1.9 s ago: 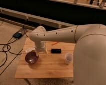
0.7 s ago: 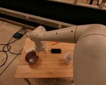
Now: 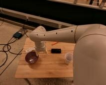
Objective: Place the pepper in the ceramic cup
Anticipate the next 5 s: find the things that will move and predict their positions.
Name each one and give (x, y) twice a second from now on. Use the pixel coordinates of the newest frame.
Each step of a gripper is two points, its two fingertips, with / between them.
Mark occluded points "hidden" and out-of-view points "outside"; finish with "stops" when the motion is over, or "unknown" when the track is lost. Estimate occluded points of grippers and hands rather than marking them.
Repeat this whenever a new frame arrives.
robot's right gripper: (37, 56)/(47, 55) (37, 56)/(47, 55) (37, 56)/(47, 55) (37, 56)/(47, 55) (37, 56)/(47, 55) (37, 56)/(47, 55) (38, 56)/(48, 55) (41, 51)/(50, 50) (44, 46)/(53, 46) (47, 43)/(54, 44) (49, 42)/(56, 44)

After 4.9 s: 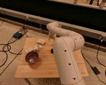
orange pepper: (56, 42) (56, 42) (56, 42) (56, 42) (56, 42) (55, 42) (54, 42) (54, 43) (55, 43) (54, 47) (57, 50)
robot's right gripper: (49, 42)/(56, 44) (51, 42)/(57, 45) (52, 42)/(58, 45) (52, 42)/(58, 44) (54, 43)/(57, 44) (55, 43)/(56, 44) (54, 43)/(55, 43) (54, 44)/(55, 44) (55, 46)/(55, 46) (54, 50)/(54, 50) (56, 52)/(57, 53)

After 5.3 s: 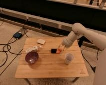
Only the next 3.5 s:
orange pepper: (59, 51) (62, 53) (65, 56) (68, 57) (68, 56) (68, 58) (68, 59) (68, 59)
robot's right gripper: (59, 53)/(60, 54) (63, 56)/(64, 56) (66, 58)/(66, 59) (67, 57)/(68, 59) (65, 54)/(70, 62) (64, 53)/(72, 64) stops

